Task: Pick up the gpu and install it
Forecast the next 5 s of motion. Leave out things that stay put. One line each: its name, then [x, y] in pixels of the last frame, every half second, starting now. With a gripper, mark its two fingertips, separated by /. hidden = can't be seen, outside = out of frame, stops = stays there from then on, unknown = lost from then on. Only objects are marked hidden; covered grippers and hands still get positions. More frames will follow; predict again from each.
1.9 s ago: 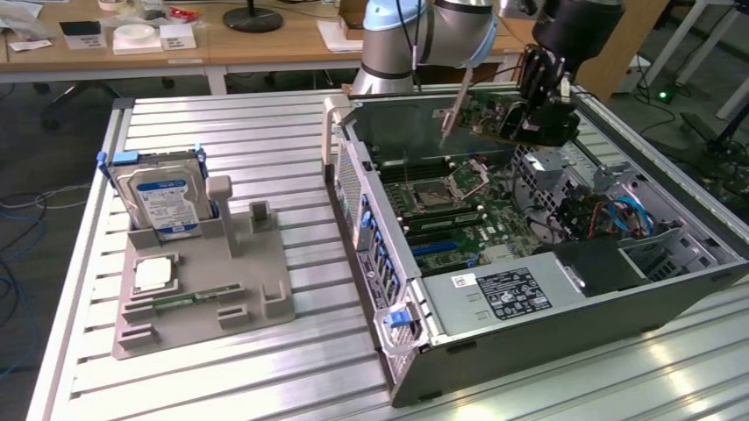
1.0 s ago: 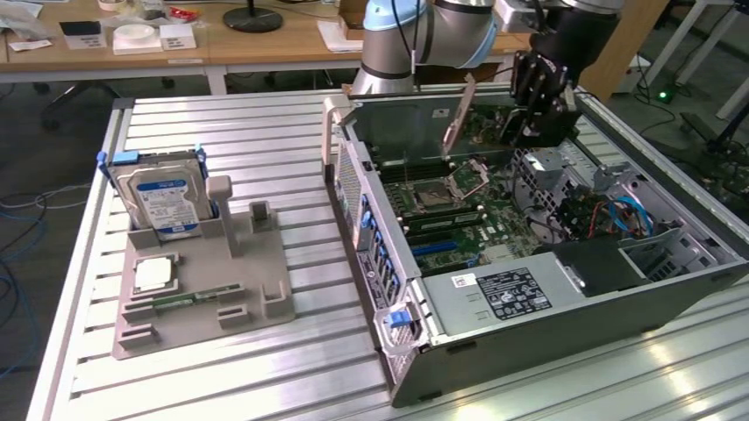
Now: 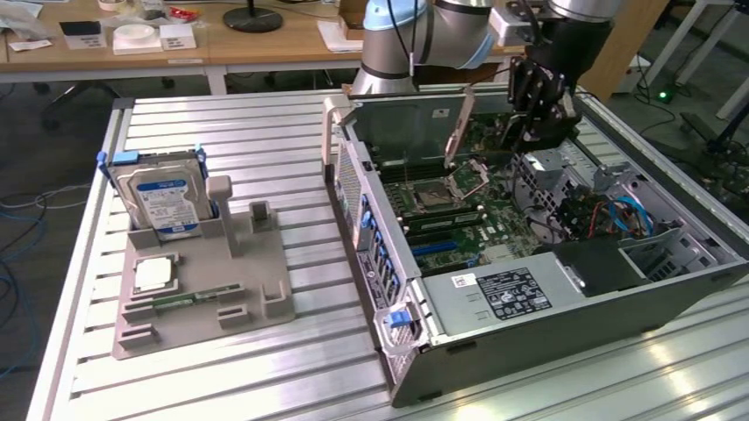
green graphics card with metal bracket: [513, 130] [509, 133] [507, 137] [504, 141] [502, 143] [493, 148] [481, 154] [476, 158] [476, 159] [468, 162] [464, 165]
gripper: [513, 142]/[519, 151] [508, 146]/[513, 155] [507, 149]/[512, 158] [505, 152]/[510, 161] [503, 153]/[508, 163] [496, 158]/[501, 167] [483, 162]/[488, 172] [479, 166]/[484, 175] [478, 167]/[484, 176] [469, 170]/[475, 179] [467, 175]/[472, 184]

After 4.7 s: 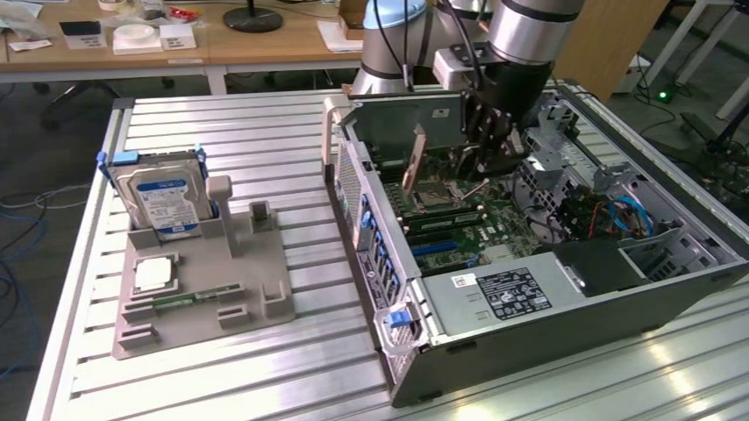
green graphics card with metal bracket: [465, 163] [464, 166] [463, 170] [462, 173] [459, 177] [457, 181] [455, 184] [454, 189] [452, 194] [450, 199] [448, 203]
gripper: [468, 172]/[473, 181] [466, 176]/[472, 186] [465, 180]/[471, 189] [467, 184]/[472, 194] [465, 187]/[470, 197] [461, 190]/[466, 200] [461, 194]/[467, 204] [461, 197]/[466, 207] [459, 202]/[464, 211] [456, 206]/[461, 216] [454, 209]/[459, 219]

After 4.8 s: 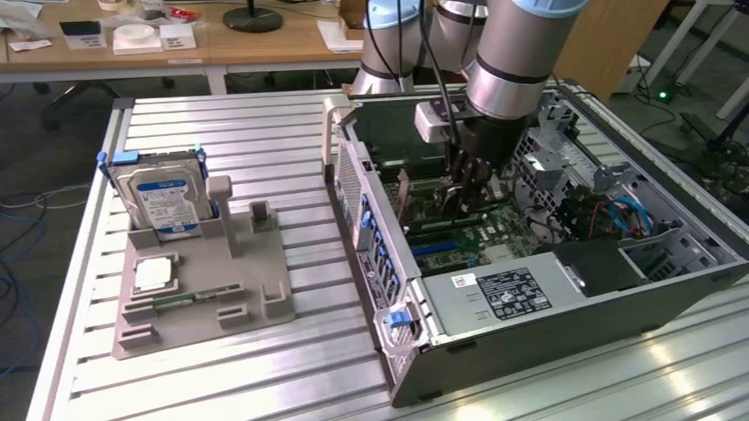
green graphics card with metal bracket: [448, 201] [447, 206] [445, 210] [443, 215] [441, 219] [440, 222] [438, 226] [435, 229] stops
gripper: [454, 208]/[459, 218] [452, 211]/[457, 221] [450, 216]/[454, 226] [448, 220]/[453, 230] [445, 224]/[450, 234] [444, 228]/[449, 238] [441, 230]/[446, 240] [439, 233]/[443, 243] stops

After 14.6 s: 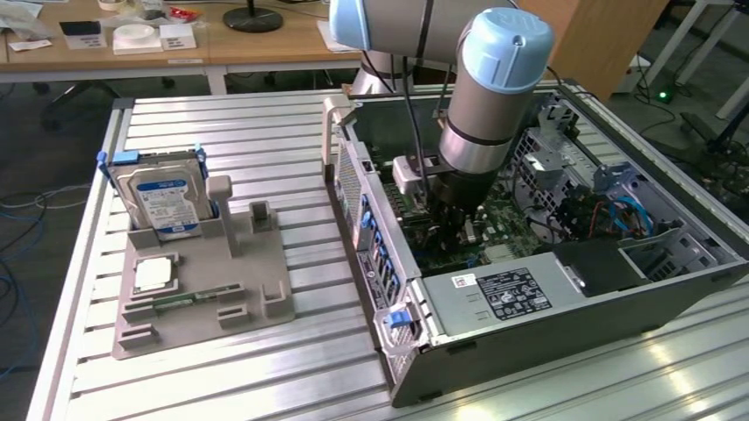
gripper: [434, 245]/[438, 255] [434, 242]/[440, 256] [437, 234]/[443, 247] [440, 224]/[447, 237] [444, 213]/[451, 227] [445, 213]/[450, 225] [447, 219]/[448, 219] stops

